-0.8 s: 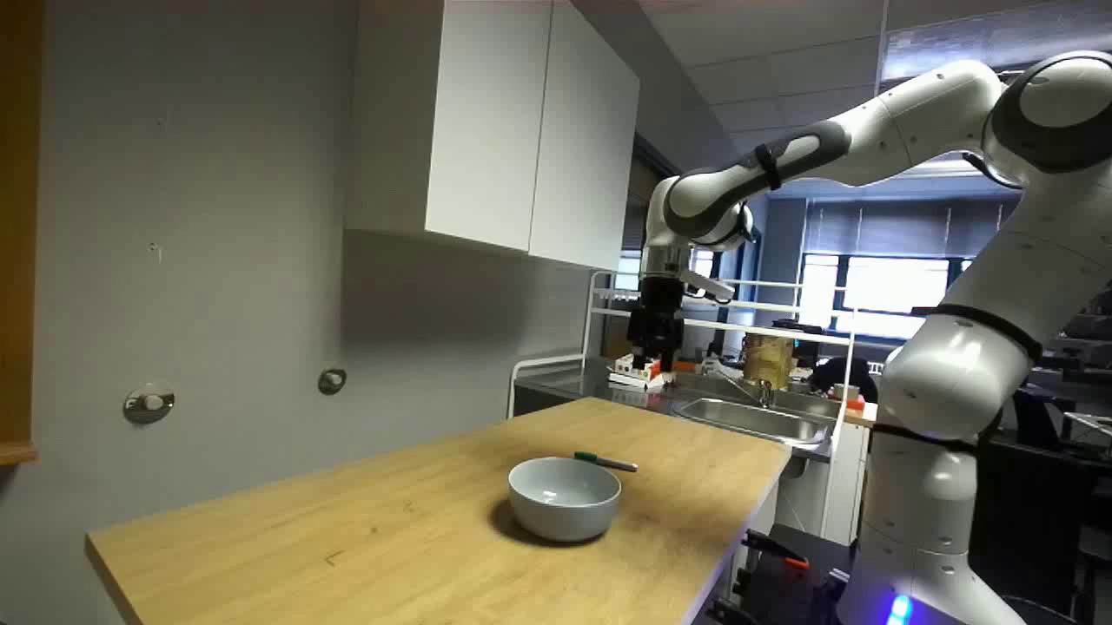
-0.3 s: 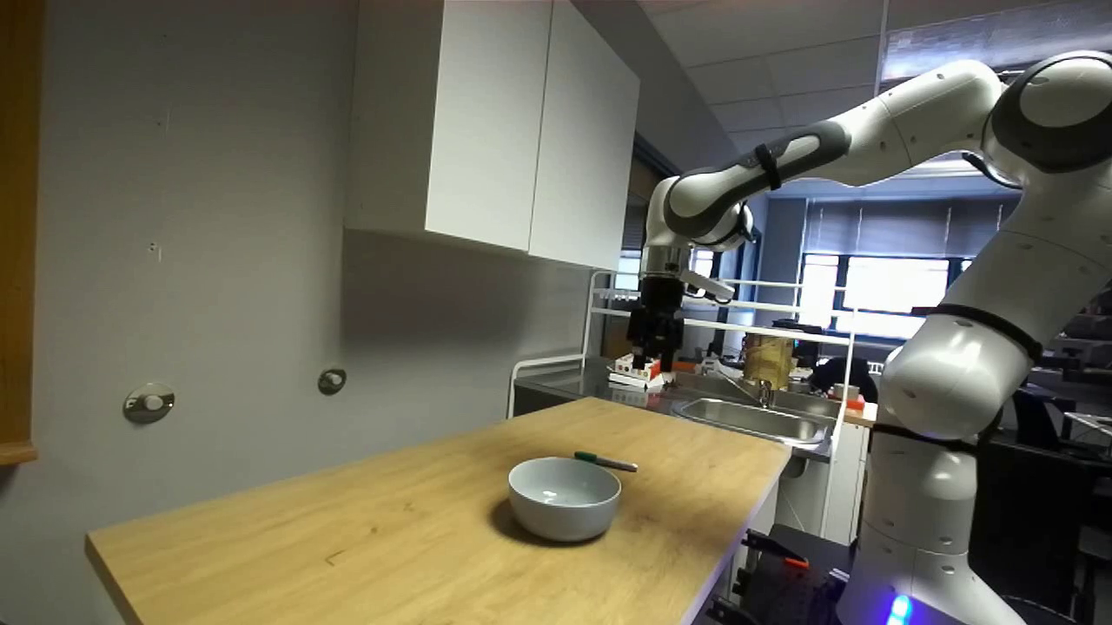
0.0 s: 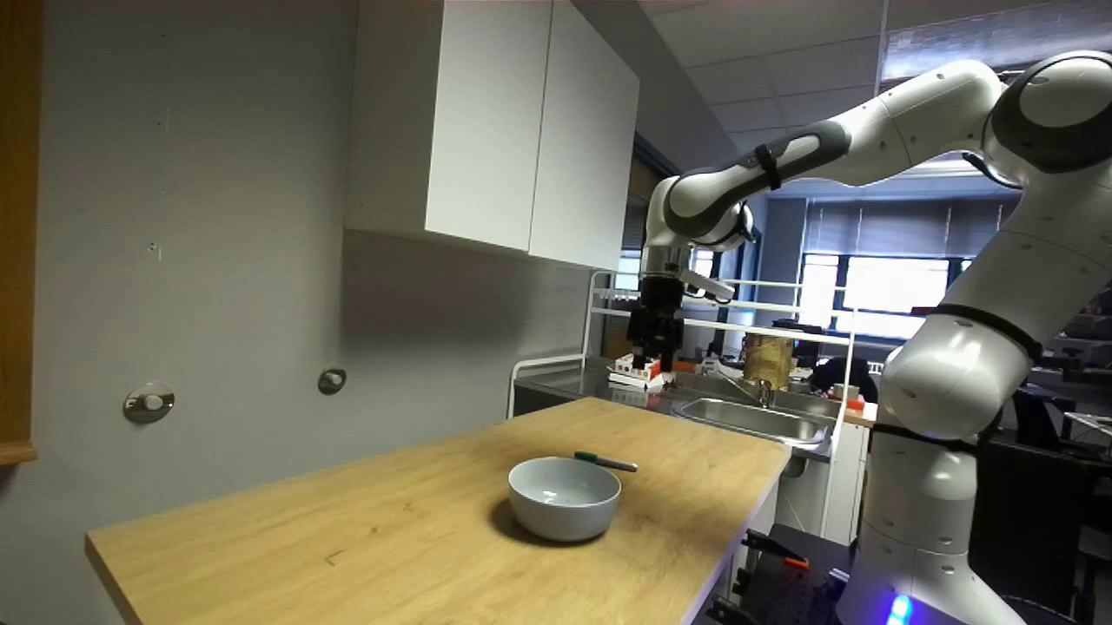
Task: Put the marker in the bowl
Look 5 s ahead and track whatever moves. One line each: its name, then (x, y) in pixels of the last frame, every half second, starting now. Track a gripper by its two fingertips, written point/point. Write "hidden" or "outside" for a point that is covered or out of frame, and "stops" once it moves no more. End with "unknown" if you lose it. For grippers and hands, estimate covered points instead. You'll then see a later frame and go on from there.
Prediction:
green-capped marker: (606, 462) (606, 462) (606, 462) (606, 462) (606, 462) (607, 461) (609, 459) (611, 456) (600, 437) (572, 405) (558, 414)
gripper: (664, 370)/(639, 368) (660, 373)/(636, 370) (645, 378)/(624, 376) (626, 391)/(604, 392) (621, 426)/(599, 429) (630, 451)/(607, 456) (632, 459)/(616, 463) (627, 459)/(623, 461) (615, 447)/(610, 448) (578, 401)/(571, 401) (554, 407)/(546, 407)

